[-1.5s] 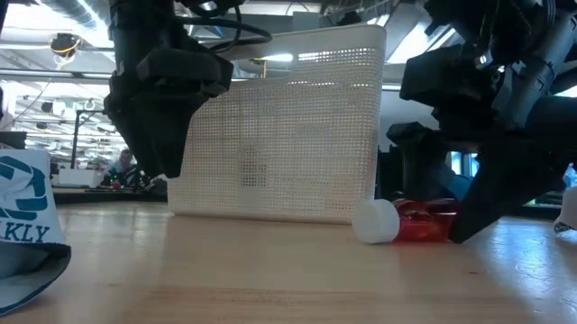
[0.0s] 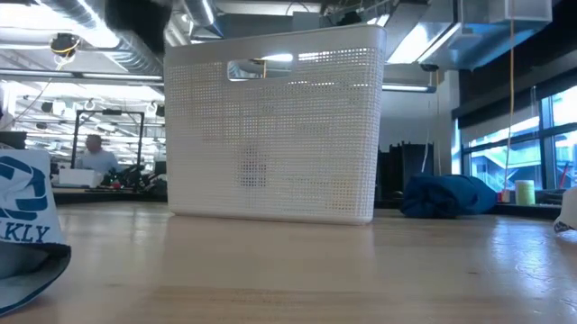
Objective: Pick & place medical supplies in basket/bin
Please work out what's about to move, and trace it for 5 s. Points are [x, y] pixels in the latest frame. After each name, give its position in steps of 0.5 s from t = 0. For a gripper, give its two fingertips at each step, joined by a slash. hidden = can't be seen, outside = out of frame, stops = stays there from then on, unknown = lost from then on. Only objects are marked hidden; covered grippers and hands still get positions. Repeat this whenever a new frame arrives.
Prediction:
robot's left gripper: [156, 60]/[167, 11] outside outside outside outside outside outside outside outside outside outside
robot's right gripper: outside [271, 46]/[277, 52] [269, 144]/[275, 145] [274, 162]/[281, 162] [272, 162]/[284, 163] [275, 148]/[286, 150] [306, 71]/[314, 80] [320, 35]/[328, 49] [321, 29]/[328, 45] stops

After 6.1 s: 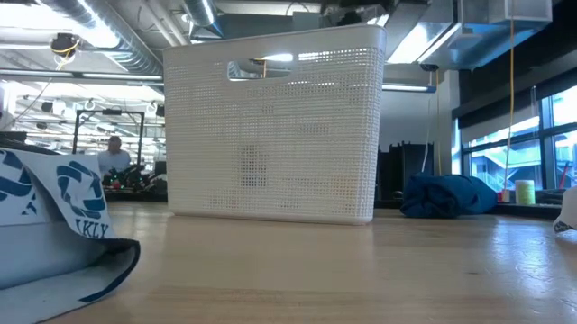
robot's left gripper: outside [268, 22]/[273, 11] [274, 93]/[273, 94] [282, 143]/[274, 147] [284, 175]/[275, 179] [284, 168]/[271, 177] [297, 112]/[289, 121] [296, 5]/[298, 2] outside outside outside
robot's right gripper: outside/[340, 3] outside outside/[374, 13] outside/[375, 15] outside/[375, 15] outside/[377, 19] outside/[384, 26] [430, 41]/[438, 70] [466, 30]/[468, 65] [524, 10]/[522, 57] outside

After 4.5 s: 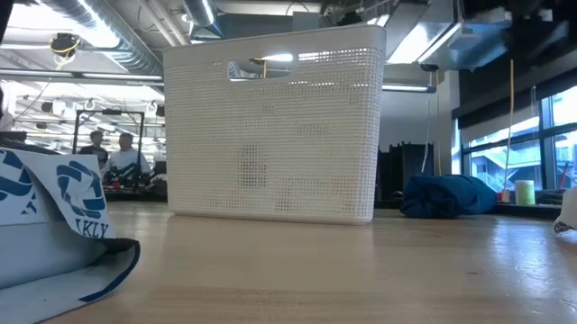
white perforated basket: [273, 125] [273, 125] [274, 125] [280, 128] [281, 128] stops
white Vakly gauze packet: [570, 212] [570, 212] [570, 212] [568, 217] [563, 218] [550, 212] [546, 200] [544, 114] [531, 24] hidden [287, 34]
robot's left gripper: outside outside outside [374, 23]/[374, 23] [373, 26]/[373, 26] [373, 27]/[373, 26] [372, 32]/[373, 31] [372, 36]/[372, 36] outside outside outside
robot's right gripper: [524, 10]/[522, 57] outside outside outside outside outside outside outside [540, 15]/[529, 31] outside outside

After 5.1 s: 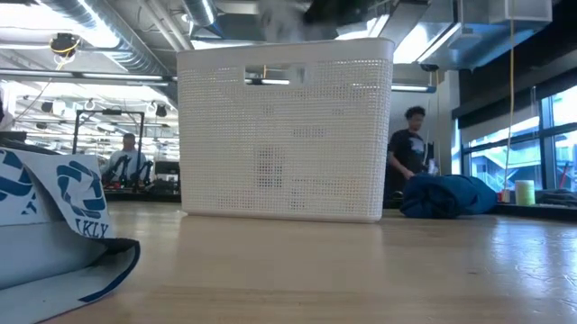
large white and blue Vakly packet: [47, 236] [47, 236] [47, 236] [47, 236] [47, 236] [47, 236] [47, 236] [47, 236] [83, 189] [180, 188] [203, 189]
white Vakly gauze packet: [287, 34] [275, 90] hidden hidden hidden hidden hidden hidden hidden hidden hidden
robot's left gripper: outside outside outside outside outside outside outside outside outside [149, 191]/[134, 195] [184, 190]/[169, 194]
robot's right gripper: [305, 13]/[309, 13] [287, 126]/[289, 124] [298, 148]/[299, 145] [300, 139]/[303, 133] [295, 33]/[305, 44] outside/[383, 3] outside/[400, 27] outside/[403, 23] outside outside/[478, 38] [361, 17]/[386, 92]

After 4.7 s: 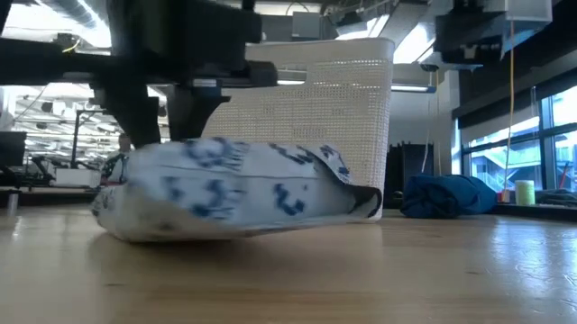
large white and blue Vakly packet: [230, 190] [185, 189] [151, 198] [126, 224] [133, 235] [133, 221] [131, 203] [133, 190] [140, 184] hidden hidden
robot's left gripper: [172, 191]/[157, 195] [182, 194]/[167, 198] [163, 201]/[146, 205] [151, 212]/[145, 213] [156, 215]/[150, 217] [164, 213]/[158, 215] [181, 166]/[177, 166] [225, 47]/[223, 47] outside outside outside
robot's right gripper: outside/[446, 43] [313, 80]/[352, 149] [237, 124]/[292, 215] [187, 147]/[241, 251] [211, 213]/[269, 294] [231, 242]/[241, 256] [231, 242]/[232, 242] [236, 208]/[236, 208] [241, 95]/[241, 95] outside outside

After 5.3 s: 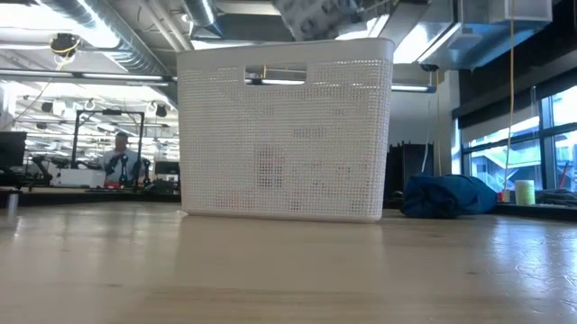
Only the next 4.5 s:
large white and blue Vakly packet: [316, 14] [298, 79] hidden hidden hidden hidden hidden hidden hidden hidden
robot's right gripper: outside [340, 56]/[340, 56] [329, 103]/[329, 103] [324, 144]/[323, 144] [331, 141]/[330, 149] [297, 23]/[298, 39] outside outside outside outside

